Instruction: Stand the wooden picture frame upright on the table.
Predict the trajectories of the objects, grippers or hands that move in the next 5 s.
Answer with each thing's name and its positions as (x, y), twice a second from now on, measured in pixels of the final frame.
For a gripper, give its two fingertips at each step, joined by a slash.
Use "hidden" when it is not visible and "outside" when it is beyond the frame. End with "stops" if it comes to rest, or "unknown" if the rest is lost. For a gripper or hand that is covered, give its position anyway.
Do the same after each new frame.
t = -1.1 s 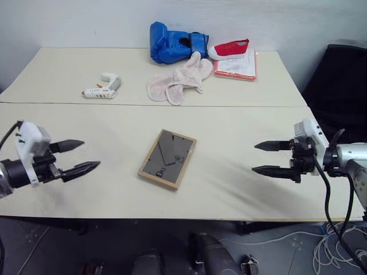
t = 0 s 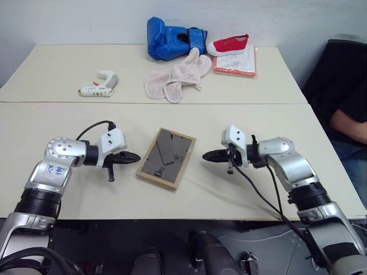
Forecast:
wooden picture frame: (167, 158) (175, 160) (176, 159) (176, 157) (174, 150) (170, 142) (175, 134) (176, 134) (177, 134) (177, 134) (170, 129)
left gripper: (140, 157)/(140, 159) (150, 170)/(151, 173) (146, 176)/(151, 181) (168, 174)/(172, 173) (174, 169)/(178, 170) (170, 163)/(174, 163) (173, 158)/(178, 158) (171, 156)/(176, 157) (171, 156)/(175, 157) (170, 154)/(175, 155) (149, 143)/(156, 148)
right gripper: (202, 156)/(202, 158) (195, 151)/(195, 153) (199, 158)/(199, 160) (196, 160)/(196, 162) (194, 160)/(194, 162) (198, 126)/(195, 147) (174, 122)/(169, 148) (203, 122)/(196, 149) (211, 113)/(206, 134) (195, 116)/(194, 121) (185, 116)/(186, 122)

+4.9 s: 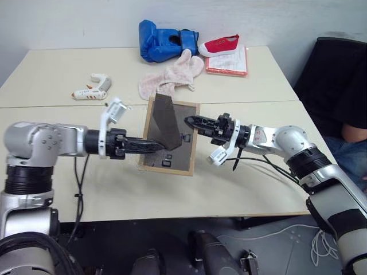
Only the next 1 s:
wooden picture frame: (170, 136) (169, 104) (174, 117)
left gripper: (159, 146)/(165, 147) (109, 133)/(120, 150) (116, 137)/(130, 157)
right gripper: (184, 120)/(186, 124) (191, 103)/(185, 115) (181, 139)/(178, 142)

